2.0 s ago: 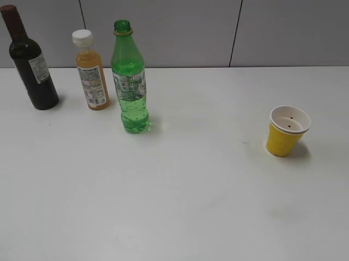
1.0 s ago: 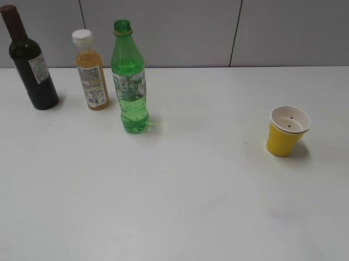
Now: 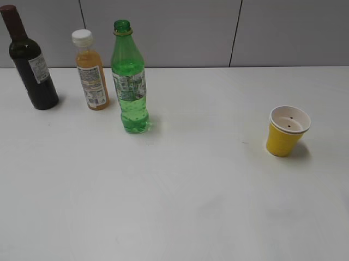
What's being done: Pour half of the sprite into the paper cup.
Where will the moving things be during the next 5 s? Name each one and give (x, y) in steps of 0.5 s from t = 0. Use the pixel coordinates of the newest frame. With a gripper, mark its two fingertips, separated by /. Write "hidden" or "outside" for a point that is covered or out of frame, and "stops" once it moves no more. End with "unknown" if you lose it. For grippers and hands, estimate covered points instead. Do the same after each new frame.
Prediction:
yellow paper cup: (287, 131) (287, 131) (287, 131) (287, 131) (287, 131) (287, 131) (287, 131) (286, 130) (285, 130) (278, 135) (243, 142)
robot's right gripper: outside (333, 111)/outside (305, 136)/(337, 131) (289, 153)/(318, 147) (283, 156)/(313, 151) (271, 154)/(301, 151) (264, 144)/(292, 141) (263, 142)/(287, 138) (262, 141)/(281, 138) (261, 141)/(279, 137) (220, 167)/(230, 150)

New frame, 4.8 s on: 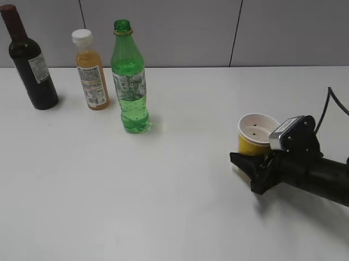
yellow paper cup: (257, 140) (215, 146) (178, 153) (172, 155) stops
robot's right gripper: (233, 158)/(246, 146) (192, 167)/(198, 147) (162, 178)/(165, 157) (160, 180)/(163, 161) (161, 184)/(166, 158) (174, 185)/(180, 159) (203, 176)/(211, 149) (235, 117)/(255, 101) (294, 79)/(325, 72) (314, 65)/(348, 60) outside

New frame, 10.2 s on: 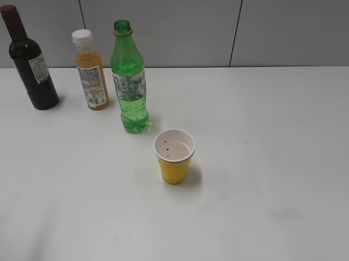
green Sprite bottle: (130, 79) (130, 79) (130, 79) (130, 79) (130, 79) (130, 79) (129, 79) (124, 78) (112, 78) (106, 84) (101, 96)
robot's left gripper: outside outside/(16, 62) (51, 69)/(82, 79) (87, 87)/(117, 100) (105, 80)/(133, 92) (115, 84)/(142, 94) (125, 80)/(151, 89) (131, 84)/(148, 90) (121, 88)/(138, 93) (101, 87)/(123, 94) (89, 98)/(111, 110)

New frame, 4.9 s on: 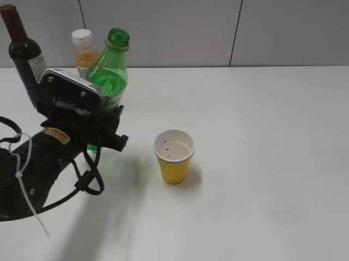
green Sprite bottle: (103, 95) (96, 102) (93, 104) (91, 106) (91, 108) (92, 109) (91, 110) (89, 112) (93, 108) (94, 106) (94, 106)
robot's left gripper: (93, 98)/(116, 109) (79, 96)/(100, 112) (76, 95)/(92, 115) (75, 92)/(87, 114) (76, 91)/(87, 113) (78, 91)/(86, 113) (77, 91)/(85, 114) (76, 93)/(83, 116) (80, 87)/(86, 109) stops

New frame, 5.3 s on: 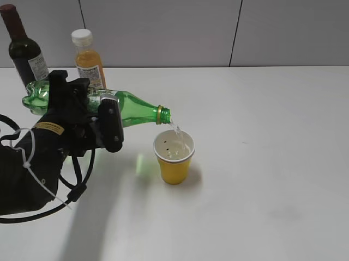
green Sprite bottle: (94, 105) (100, 93) (106, 80) (114, 77) (122, 75) (131, 72) (131, 74) stops
robot's left gripper: (81, 84)/(86, 107) (81, 88)/(98, 107) (96, 83)/(119, 95) (105, 67)/(125, 73) (127, 62)/(145, 68) (133, 78)/(150, 83) (132, 80)/(153, 86) (125, 74)/(151, 81) (112, 88)/(139, 98) (75, 85)/(106, 96) (11, 89)/(47, 98)

